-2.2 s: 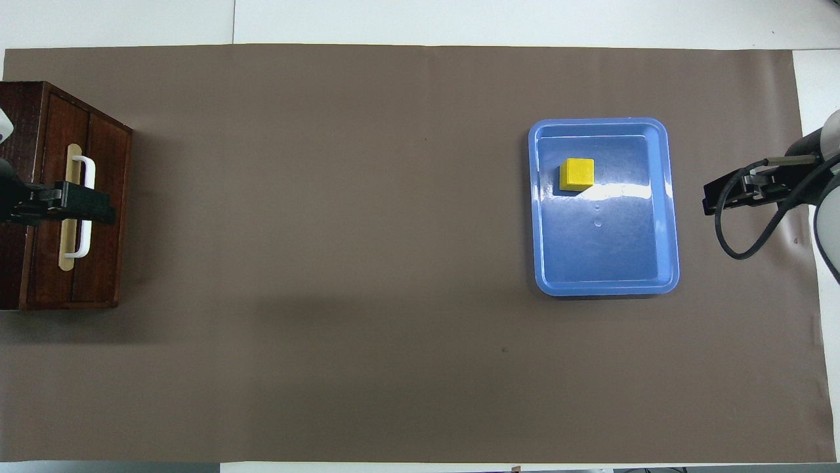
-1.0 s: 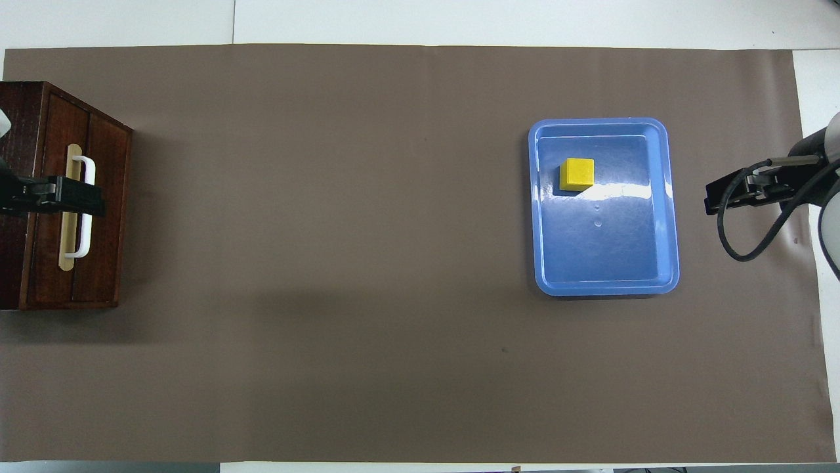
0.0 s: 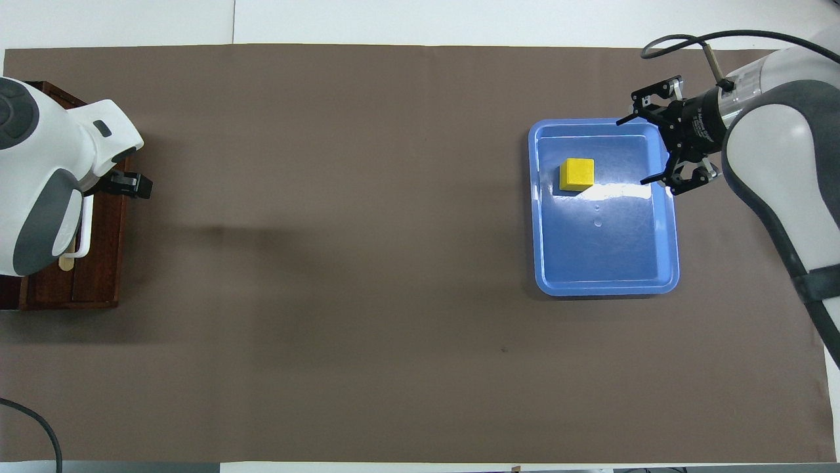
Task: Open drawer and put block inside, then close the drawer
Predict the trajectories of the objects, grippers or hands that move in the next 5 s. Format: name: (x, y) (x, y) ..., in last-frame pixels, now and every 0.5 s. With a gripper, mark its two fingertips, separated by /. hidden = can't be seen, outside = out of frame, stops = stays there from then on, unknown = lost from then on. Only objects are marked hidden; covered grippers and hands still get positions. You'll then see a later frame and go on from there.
yellow block: (576, 175) (576, 175) (576, 175) (576, 175) (576, 175) (576, 175) (576, 175) (575, 177) (574, 175) (565, 155) (497, 152)
wooden drawer with white handle: (60, 200) (60, 200) (60, 200) (61, 200) (82, 200) (101, 200) (111, 198) stops
robot's left gripper: (127, 191)/(61, 180) (136, 194)/(75, 183) (136, 200)/(76, 191) (148, 193)/(89, 187) (189, 187)/(131, 187) (234, 186)/(179, 190) (260, 187)/(206, 193) (258, 176)/(202, 189) (254, 148)/(206, 183) (236, 132)/(206, 186) (226, 128)/(228, 189)
robot's right gripper: (644, 177)/(621, 124) (608, 167)/(602, 115) (589, 176)/(584, 129) (591, 180)/(589, 134) (587, 189)/(588, 145) (582, 198)/(584, 154) (582, 202)/(584, 159) (579, 200)/(580, 166) (578, 193)/(578, 166) (575, 169)/(574, 140) (506, 165)/(502, 135)

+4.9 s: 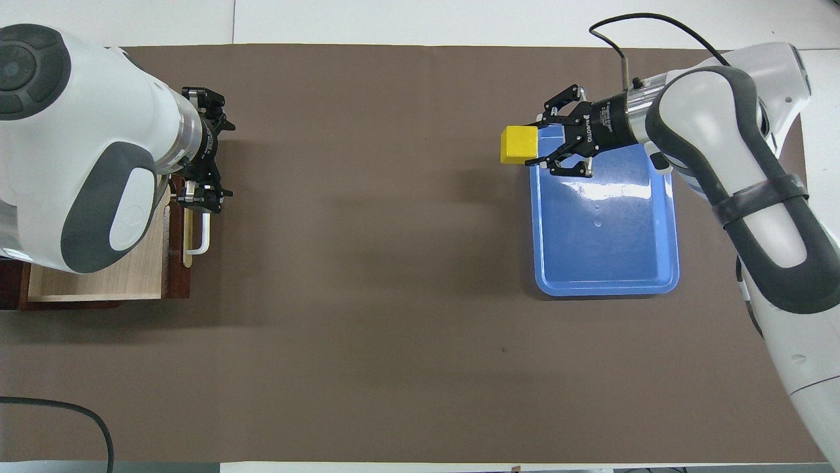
yellow block: (520, 145) (409, 180) (360, 198) (361, 193) (366, 187) (367, 186) (367, 185) (367, 186) (365, 188) (365, 188) (332, 180)
robot's left gripper: (225, 129)/(222, 189) (232, 118)/(249, 176) (292, 125)/(308, 181) (318, 155)/(330, 209) (335, 163)/(346, 216) (345, 156)/(355, 209) (353, 160)/(362, 213) (356, 168)/(362, 206) stops
robot's right gripper: (525, 161)/(522, 131) (416, 196)/(410, 166) (373, 213)/(368, 183) (373, 207)/(369, 177) (377, 203)/(374, 172) (377, 202)/(374, 172) (377, 200)/(374, 169) (376, 203)/(373, 172) (375, 203)/(372, 172) (375, 203)/(372, 172) (393, 195)/(393, 147)

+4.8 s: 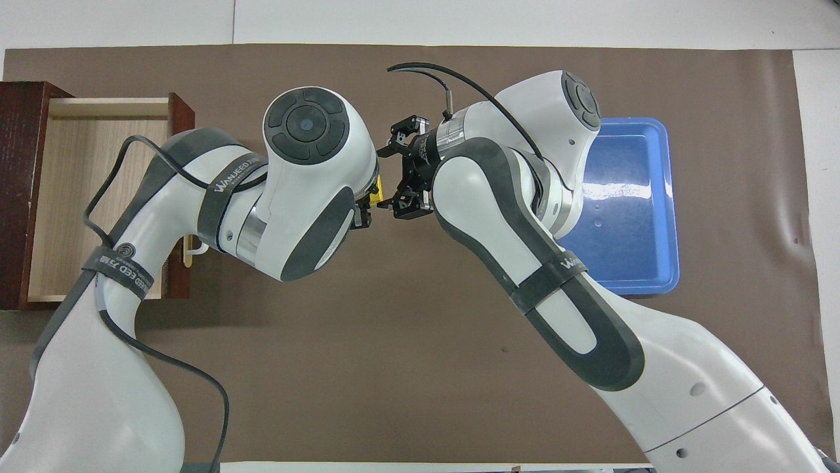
yellow block: (366, 188) (294, 171) (187, 163) (105, 175) (117, 209) (123, 221) (123, 222) (123, 222) (123, 222) (117, 222) (77, 221)
wooden drawer with white handle: (112, 198) (112, 198) (112, 198) (112, 198) (112, 198) (112, 198) (112, 198) (111, 198) (111, 198) (107, 198) (89, 198)
robot's left gripper: (358, 172)/(362, 203) (325, 168)/(329, 200) (160, 134)/(163, 172) (92, 157)/(90, 193) (111, 193)/(107, 226) (118, 203)/(115, 234) (101, 181)/(97, 236) (151, 158)/(149, 216) (192, 171)/(187, 225) (174, 171)/(171, 224) (117, 163)/(117, 218)
robot's right gripper: (380, 203)/(379, 156) (427, 185)/(425, 137) (526, 199)/(502, 145) (698, 216)/(638, 183) (771, 218)/(699, 216) (770, 216)/(701, 215) (771, 214)/(703, 214) (778, 200)/(708, 199) (777, 205)/(706, 199) stops

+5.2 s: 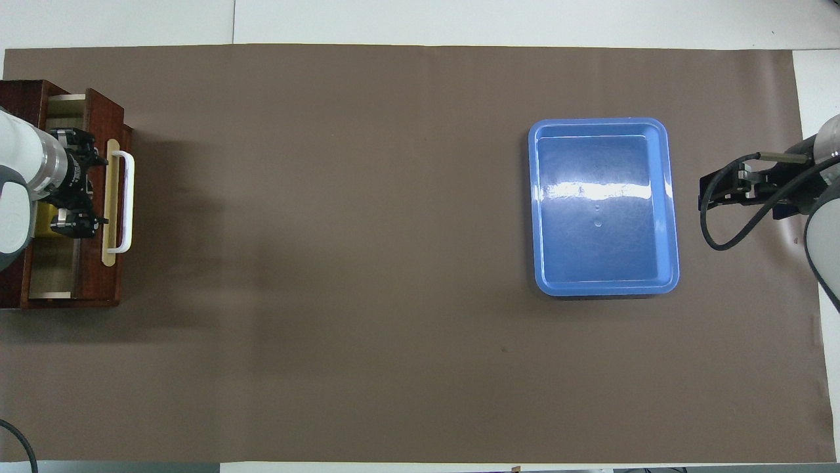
robot's left gripper: (84, 164)/(86, 219) (61, 168)/(62, 222) (51, 170)/(51, 224) (41, 168)/(28, 225) (68, 193)/(23, 241) (75, 221)/(7, 243) (99, 225)/(30, 233) (95, 218)/(25, 222) (90, 215)/(20, 219) (84, 212)/(12, 217) unknown

